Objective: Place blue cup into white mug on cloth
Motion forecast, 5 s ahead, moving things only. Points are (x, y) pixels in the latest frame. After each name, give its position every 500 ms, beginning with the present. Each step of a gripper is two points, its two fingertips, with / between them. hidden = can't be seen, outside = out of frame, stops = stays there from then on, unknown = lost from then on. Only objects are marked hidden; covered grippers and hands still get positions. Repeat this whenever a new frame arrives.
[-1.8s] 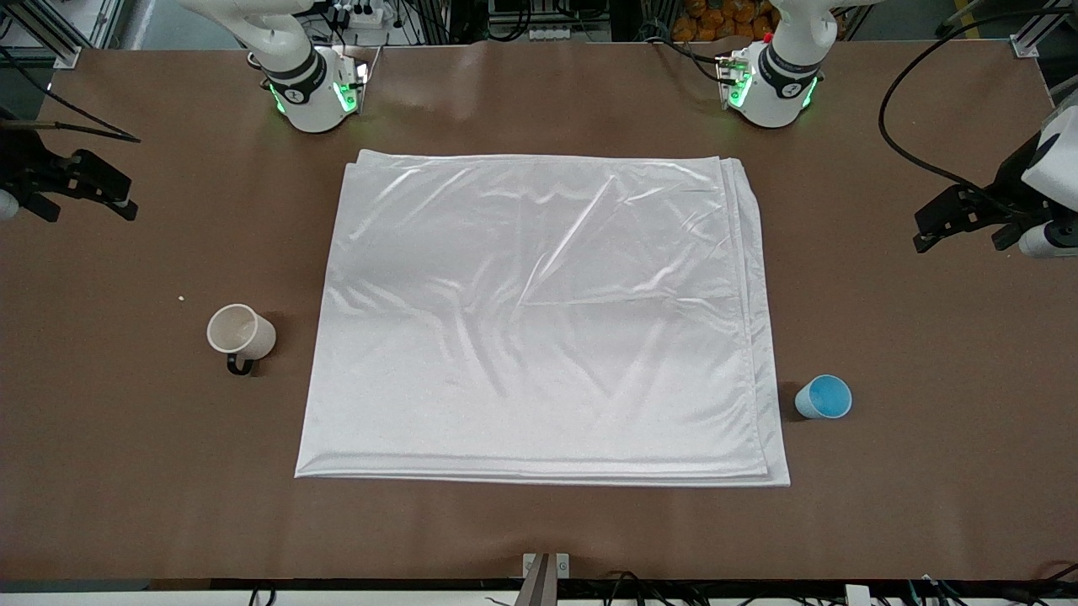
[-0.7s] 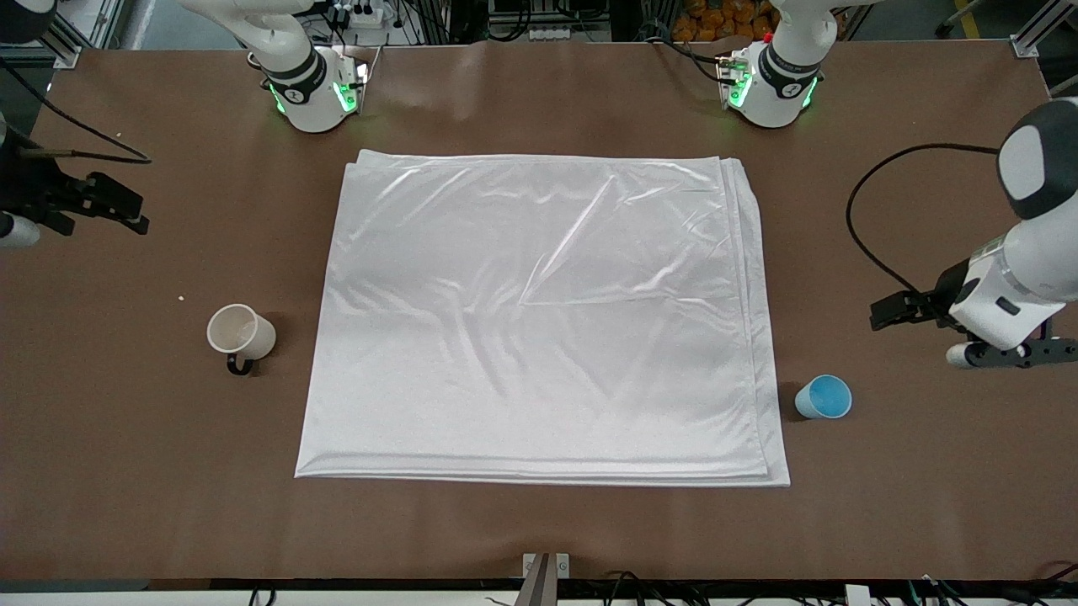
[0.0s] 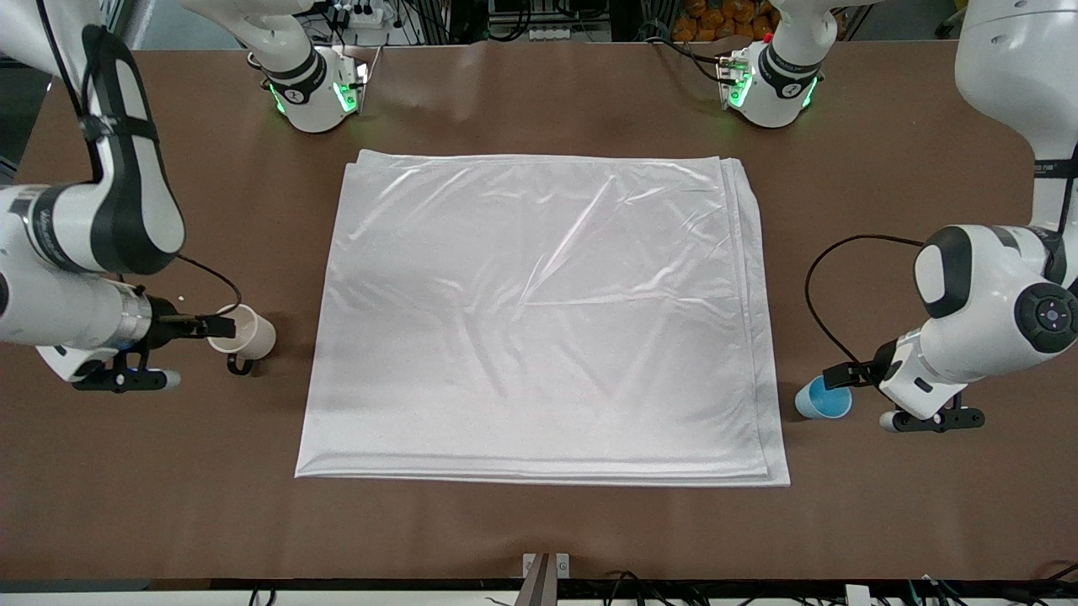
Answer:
white mug: (241, 335) (241, 335) (241, 335) (241, 335) (241, 335) (249, 330) (304, 318) (366, 305) (441, 303) (501, 304) (522, 310)
blue cup: (824, 397) (824, 397) (824, 397) (824, 397) (825, 402) (830, 407) (823, 388) (809, 366) (758, 349) (710, 333) (673, 320)
robot's left gripper: (828, 385)/(878, 382) (827, 404)/(876, 401) (823, 401)/(871, 399) (824, 402)/(862, 400) (838, 405)/(840, 405) (842, 410)/(844, 410) (846, 404)/(848, 404) (824, 374)/(826, 374) (784, 361)/(786, 361) (726, 337)/(728, 337) (686, 321)/(688, 321)
robot's right gripper: (179, 332)/(231, 332) (199, 353)/(246, 353) (213, 368)/(258, 367) (214, 364)/(255, 362) (238, 362)/(246, 360) (246, 358)/(255, 357) (288, 349)/(296, 349) (358, 333)/(367, 336) (428, 329)/(436, 333) (485, 328)/(492, 334) (501, 332)/(507, 338)

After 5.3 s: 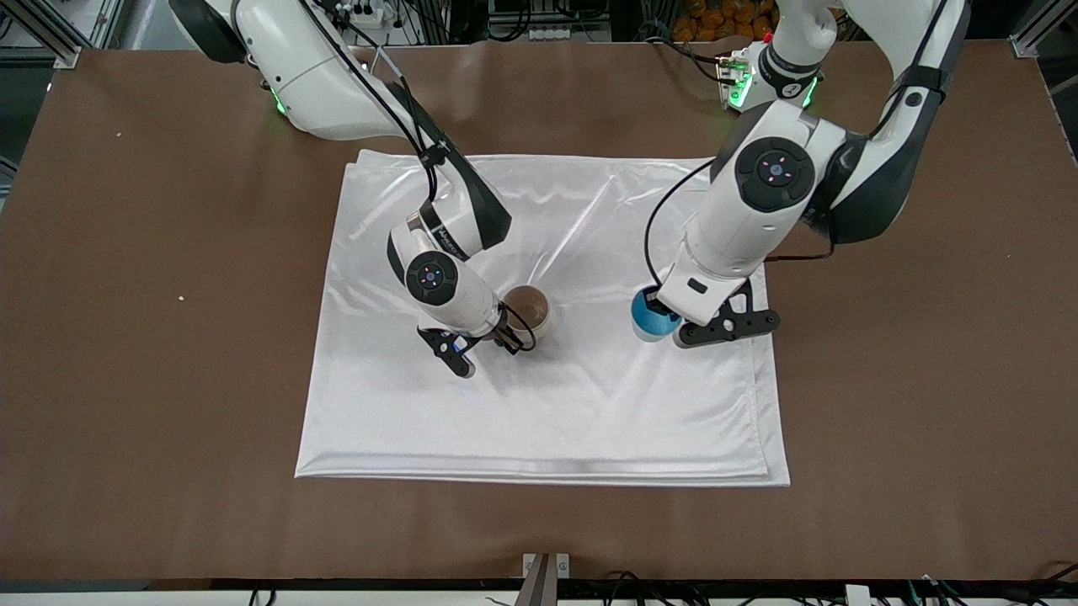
blue cup: (655, 313) (606, 301) (554, 303) (544, 306) (534, 308) stops
robot's left gripper: (672, 315)/(674, 314) (623, 302)/(625, 301) (570, 303)/(572, 302) (540, 301)/(542, 301) (541, 305)/(543, 305) (525, 308)/(550, 305) (543, 309)/(595, 300) (680, 289)/(742, 276) (765, 268)/(828, 256) (839, 254)/(904, 249) (860, 250)/(926, 246)
robot's right gripper: (499, 327)/(514, 342) (460, 322)/(495, 349) (413, 328)/(453, 350) (357, 330)/(401, 345) (302, 321)/(346, 329) (277, 298)/(321, 301) (251, 275)/(298, 278) (226, 245)/(275, 247) (168, 201)/(223, 204) (123, 221)/(184, 225) (109, 234)/(172, 239)

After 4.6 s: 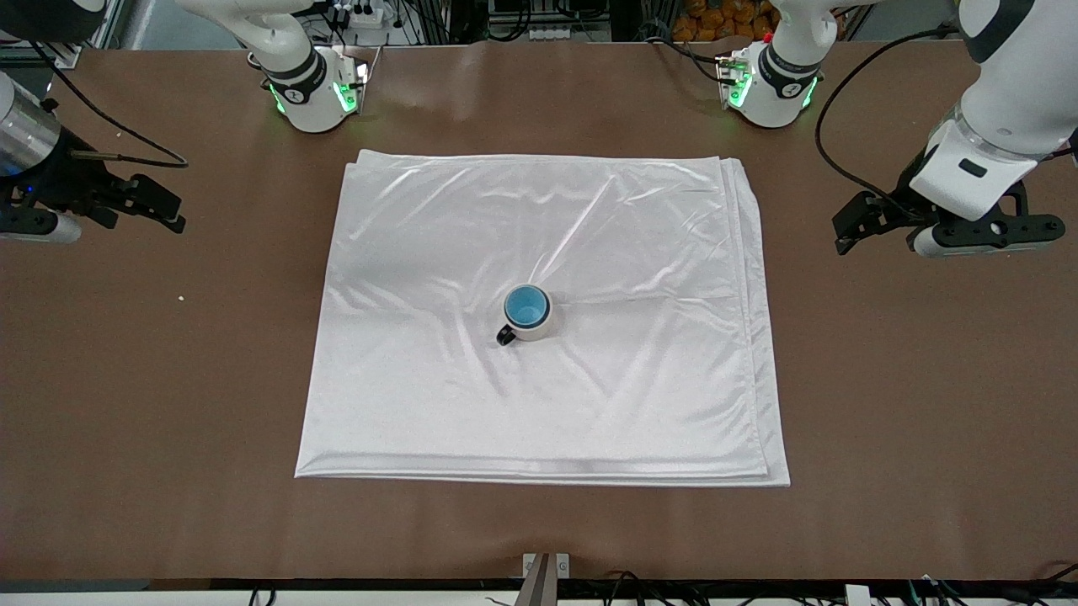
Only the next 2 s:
robot's left gripper: (841, 251)/(905, 246) (865, 251)/(931, 246) (880, 246)/(947, 241) (881, 238)/(948, 233) (891, 229)/(961, 227)
robot's right gripper: (118, 223)/(180, 227) (104, 236)/(168, 241) (60, 231)/(128, 235) (67, 233)/(135, 235) (69, 234)/(137, 236)

